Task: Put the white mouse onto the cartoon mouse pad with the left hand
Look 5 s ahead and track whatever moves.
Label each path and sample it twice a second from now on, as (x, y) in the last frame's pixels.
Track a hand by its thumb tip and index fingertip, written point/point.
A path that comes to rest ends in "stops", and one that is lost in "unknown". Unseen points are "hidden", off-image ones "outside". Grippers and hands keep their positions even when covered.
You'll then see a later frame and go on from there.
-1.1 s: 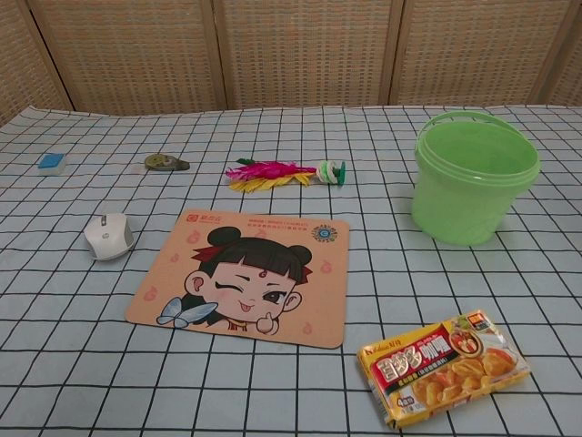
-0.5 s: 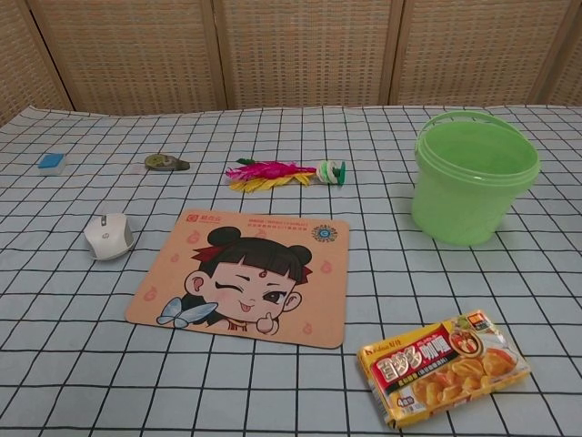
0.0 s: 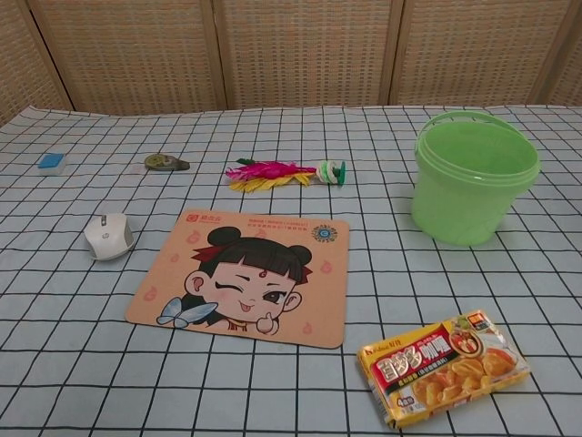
white computer mouse: (109, 236) (109, 236) (109, 236) (109, 236) (111, 233) (114, 227) (143, 210) (195, 223) (226, 249) (241, 255) (248, 254)
left five-fingered robot hand: outside (0, 171)/(20, 117) (25, 221)/(91, 164) (60, 247)/(128, 196) (81, 249)/(138, 209) (95, 248)/(137, 219) (124, 232)/(166, 203) (174, 241)/(221, 218) (204, 262)/(253, 245) (217, 264)/(270, 253) (213, 256)/(280, 247)

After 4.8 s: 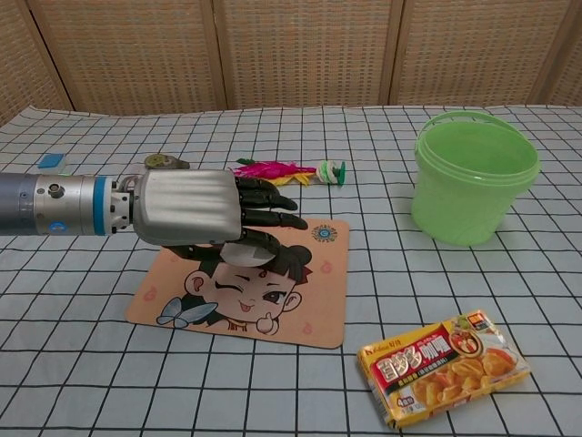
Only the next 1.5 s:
left five-fingered robot hand: (221, 255)/(279, 251) (201, 258)/(280, 239) (75, 208)/(124, 166) (0, 178)/(31, 122)

